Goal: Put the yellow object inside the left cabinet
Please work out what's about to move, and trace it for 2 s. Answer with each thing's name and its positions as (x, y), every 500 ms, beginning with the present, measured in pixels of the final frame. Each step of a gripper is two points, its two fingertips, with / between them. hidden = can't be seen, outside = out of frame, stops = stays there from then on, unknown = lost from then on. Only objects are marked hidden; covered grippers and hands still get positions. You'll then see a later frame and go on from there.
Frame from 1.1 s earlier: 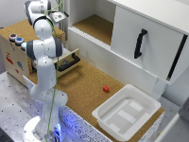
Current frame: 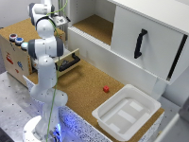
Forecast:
gripper: (52, 31)/(44, 34) (50, 32)/(44, 34) (50, 30)/(47, 31) (61, 27)/(57, 28) (74, 28)/(70, 28)

